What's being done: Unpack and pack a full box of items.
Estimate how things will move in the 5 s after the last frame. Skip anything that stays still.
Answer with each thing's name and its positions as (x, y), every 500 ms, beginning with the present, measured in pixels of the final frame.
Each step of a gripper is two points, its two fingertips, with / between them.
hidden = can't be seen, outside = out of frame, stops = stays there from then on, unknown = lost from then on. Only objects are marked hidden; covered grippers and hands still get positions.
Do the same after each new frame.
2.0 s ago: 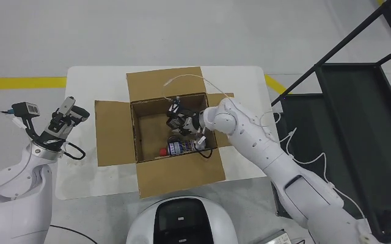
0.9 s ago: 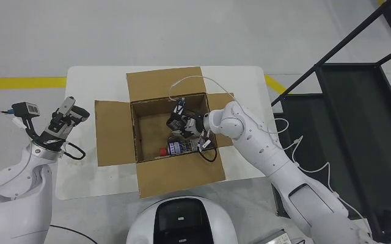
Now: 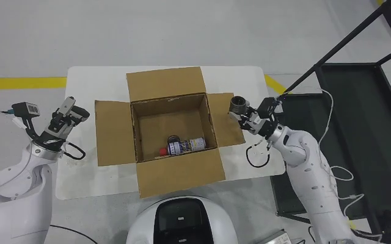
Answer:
dark metal cylindrical sleeve: (238, 106) (242, 107) (261, 107) (261, 116) (257, 121) (256, 125) stops
robot's right gripper: (226, 113)/(232, 105) (231, 113)/(237, 106) (250, 109)/(257, 105) (255, 119)/(263, 116) (248, 121)/(256, 118) (243, 126)/(258, 122) (246, 125)/(269, 115) (236, 116)/(260, 93) (200, 146)/(215, 110) stops

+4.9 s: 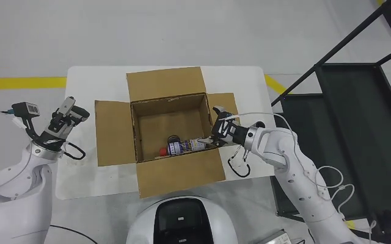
round metal flange: (173, 141) (173, 141) (173, 141) (173, 141) (173, 141) (173, 141) (173, 141) (173, 141) (173, 141) (172, 135) (173, 131)
robot's right gripper: (198, 144)/(213, 108) (198, 144)/(213, 108) (184, 144)/(191, 107) (171, 143)/(177, 109) (171, 144)/(177, 110) (174, 145)/(173, 115) (171, 142)/(170, 124) (172, 144)/(172, 130) (172, 144)/(172, 135) (168, 134)/(168, 134) (169, 129)/(169, 126)

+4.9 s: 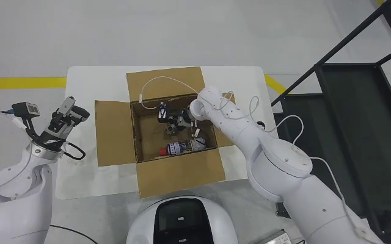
round metal flange: (172, 130) (176, 133) (176, 133) (175, 132) (174, 129) (174, 127) (175, 128) (175, 127) (175, 127) (173, 126) (200, 131)
robot's right gripper: (171, 127)/(171, 127) (170, 144)/(172, 117) (169, 143)/(172, 115) (169, 140)/(171, 122) (168, 132)/(168, 122) (164, 130)/(164, 120) (165, 132)/(165, 121) (168, 132)/(168, 122) (168, 132)/(168, 122) (167, 132)/(167, 122) (195, 140)/(196, 128)

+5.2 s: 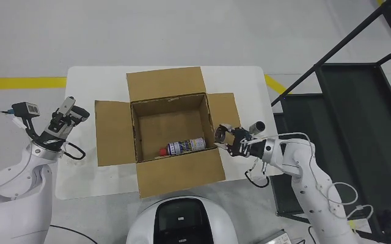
round metal flange: (220, 135) (222, 136) (222, 138) (253, 160) (252, 157) stops
robot's right gripper: (213, 144)/(216, 131) (215, 144)/(219, 132) (215, 148)/(219, 135) (246, 167)/(251, 157) (246, 157)/(252, 150) (246, 158)/(254, 150) (246, 165)/(265, 142) (241, 163)/(258, 127) (203, 150)/(213, 110) stops

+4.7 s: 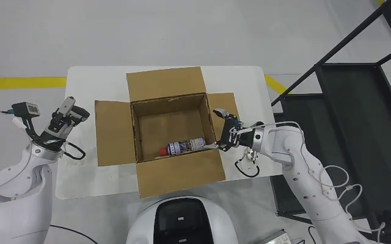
blue spray can with red cap: (183, 147) (183, 147) (183, 147) (183, 147) (183, 147) (183, 147) (183, 147) (183, 140) (183, 136) (183, 135) (178, 131)
robot's right gripper: (203, 150)/(213, 110) (203, 150)/(213, 110) (184, 146)/(187, 106) (183, 139)/(183, 103) (186, 144)/(182, 109) (185, 152)/(177, 120) (186, 155)/(178, 126) (184, 151)/(179, 124) (181, 147)/(179, 127) (181, 148)/(179, 127) (175, 140)/(174, 126)

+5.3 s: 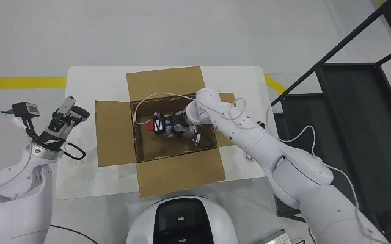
blue spray can with red cap: (173, 128) (173, 125) (175, 124) (176, 124) (192, 121) (246, 129) (257, 131) (274, 141) (278, 143) (276, 143) (273, 140)
robot's right gripper: (169, 138)/(167, 123) (172, 139)/(172, 119) (173, 138)/(175, 118) (173, 138)/(175, 118) (181, 134)/(185, 112) (245, 138)/(254, 118) (248, 140)/(258, 120) (268, 145)/(279, 131) (273, 144)/(286, 136) (270, 141)/(283, 135) (265, 138)/(277, 132)

